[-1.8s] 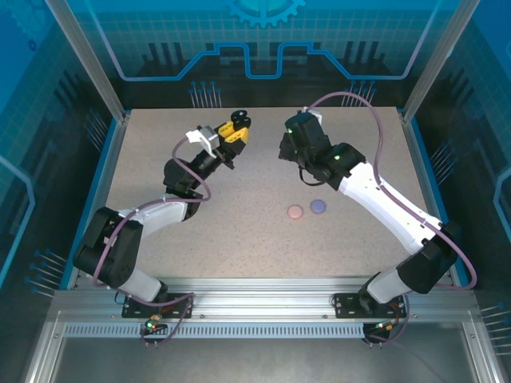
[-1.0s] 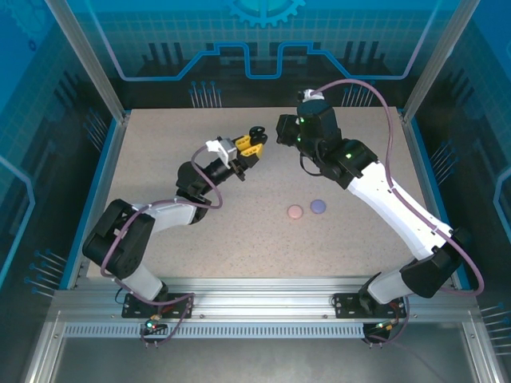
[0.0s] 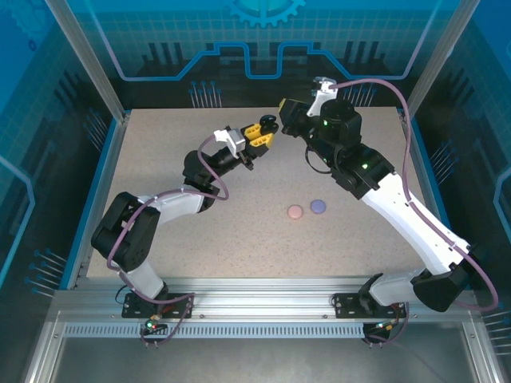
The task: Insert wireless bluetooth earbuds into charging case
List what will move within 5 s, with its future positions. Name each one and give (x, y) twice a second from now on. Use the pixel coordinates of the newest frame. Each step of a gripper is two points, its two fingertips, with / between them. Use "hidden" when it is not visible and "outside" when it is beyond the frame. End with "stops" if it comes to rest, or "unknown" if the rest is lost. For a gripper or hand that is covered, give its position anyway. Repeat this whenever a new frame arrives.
black round charging case: (269, 125) (269, 125) (269, 125) (269, 125) hidden (269, 125) (269, 131) (270, 141) (270, 142) stops
black wireless earbud: hidden hidden hidden hidden hidden hidden (273, 133) (274, 142) (274, 144) stops
robot's left gripper: (265, 124)/(269, 129) (266, 124)/(269, 129) (266, 124)/(269, 129) (266, 124)/(270, 129) (266, 124)/(269, 129) (266, 124)/(269, 129) (267, 130)/(270, 135) (267, 141)/(270, 145) stops
robot's right gripper: (289, 99)/(291, 100) (276, 108)/(277, 109) (276, 111)/(277, 112) (276, 116)/(277, 117) (270, 113)/(283, 117) (281, 104)/(298, 110) (283, 99)/(300, 105) (267, 108)/(279, 111) (268, 116)/(270, 116) (268, 120)/(268, 120) (268, 126)/(268, 126)

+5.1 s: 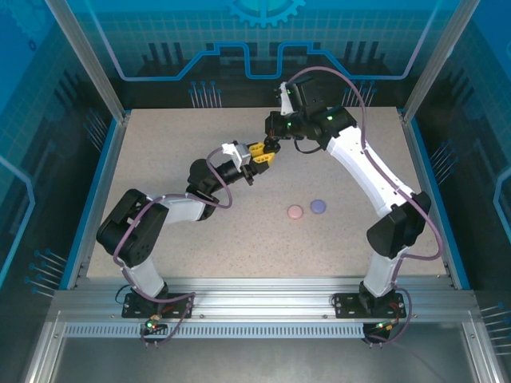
black round charging case: (271, 146) (270, 144) (266, 155) (263, 166) (263, 179) (269, 197) (272, 209) (274, 219) stops
robot's left gripper: (268, 143)/(272, 148) (267, 142)/(271, 147) (263, 141)/(266, 146) (254, 150)/(258, 152) (256, 184)/(260, 184) (265, 197)/(268, 196) (271, 210)/(275, 209) (273, 220)/(277, 219) (270, 218)/(279, 217) (254, 204)/(272, 205) (226, 172)/(252, 176)
robot's right gripper: (269, 126)/(269, 126) (273, 130)/(273, 130) (294, 124)/(298, 125) (303, 148)/(313, 150) (302, 154)/(324, 161) (304, 158)/(328, 165) (304, 158)/(328, 165) (306, 157)/(330, 164) (306, 157)/(330, 165) (308, 160)/(334, 167) (325, 158)/(359, 164)

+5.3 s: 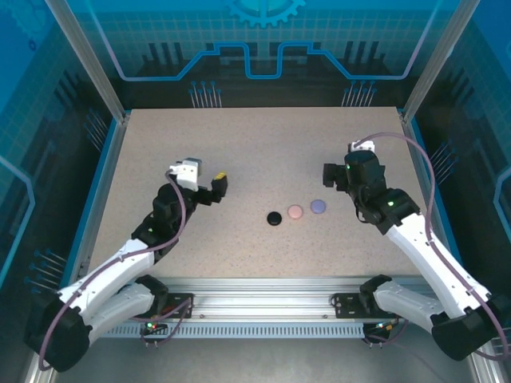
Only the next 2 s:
robot's left gripper: (188, 165)/(218, 170) (162, 183)/(191, 184) (168, 184)/(196, 185) (162, 175)/(189, 174) (161, 176)/(188, 174)
robot's right gripper: (336, 164)/(369, 168) (348, 179)/(378, 183) (337, 184)/(364, 184) (331, 179)/(358, 177) (331, 179)/(358, 177)

